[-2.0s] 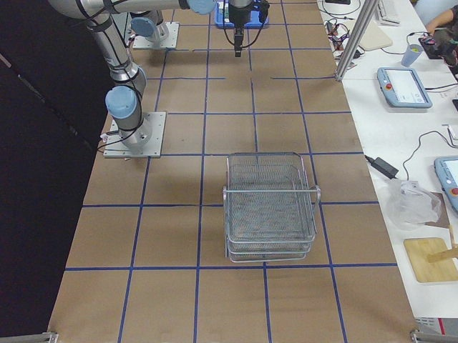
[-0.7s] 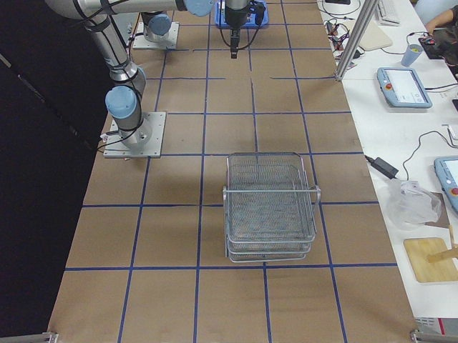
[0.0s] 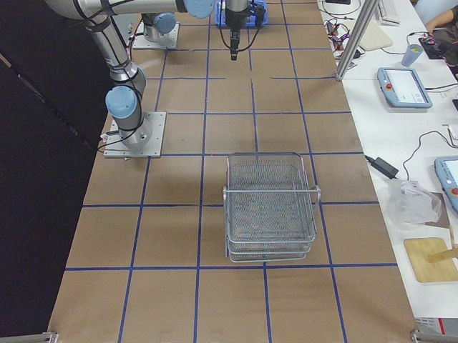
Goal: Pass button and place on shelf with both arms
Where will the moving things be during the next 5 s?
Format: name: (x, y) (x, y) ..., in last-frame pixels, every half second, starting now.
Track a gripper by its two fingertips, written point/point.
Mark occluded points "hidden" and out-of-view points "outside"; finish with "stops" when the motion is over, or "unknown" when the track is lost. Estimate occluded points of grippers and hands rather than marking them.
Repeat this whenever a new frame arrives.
black gripper: (233, 60)/(234, 50) (233, 61)/(235, 51) (233, 62)/(235, 52) (233, 62)/(236, 52) (233, 63)/(242, 53) (233, 64)/(249, 53) (227, 61)/(247, 52) (222, 57)/(244, 50) (226, 52)/(249, 47) (230, 48)/(254, 43) (233, 43)/(257, 40)

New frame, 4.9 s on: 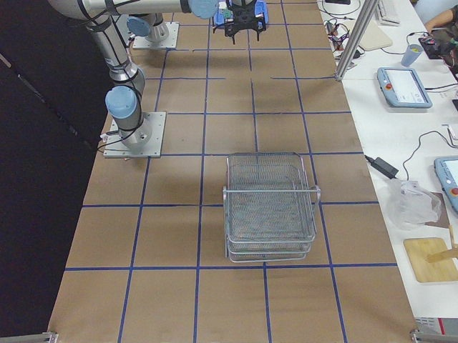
red push button: hidden hidden (231, 20) (231, 19) (231, 19) (231, 19) (230, 19) (230, 19) (231, 19) (236, 34) (242, 56)
black gripper: (234, 44)/(258, 41) (228, 37)/(252, 35) (223, 31)/(247, 30) (221, 28)/(245, 27) (220, 25)/(243, 24) (220, 24)/(241, 24) (223, 24)/(238, 24) (225, 25)/(236, 25) (226, 25)/(237, 25) (231, 41)/(241, 40) (237, 65)/(248, 63)

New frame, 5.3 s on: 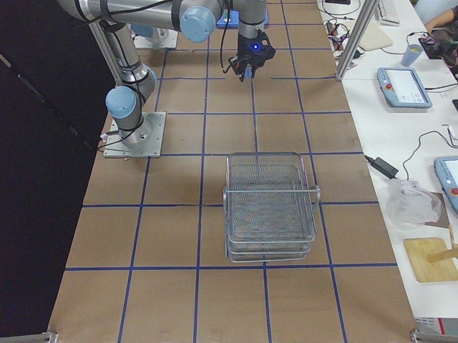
red push button: (247, 71) (249, 95) (251, 120) (255, 139) (261, 155) (264, 167) (262, 171) stops
black gripper: (242, 81)/(253, 77) (247, 105)/(254, 100) (251, 129)/(256, 124) (258, 147)/(261, 141) (265, 163)/(266, 157) (267, 173)/(268, 167) (263, 176)/(265, 169) (252, 141)/(254, 132) (235, 91)/(236, 81) (227, 72)/(228, 62) (227, 67)/(228, 58)

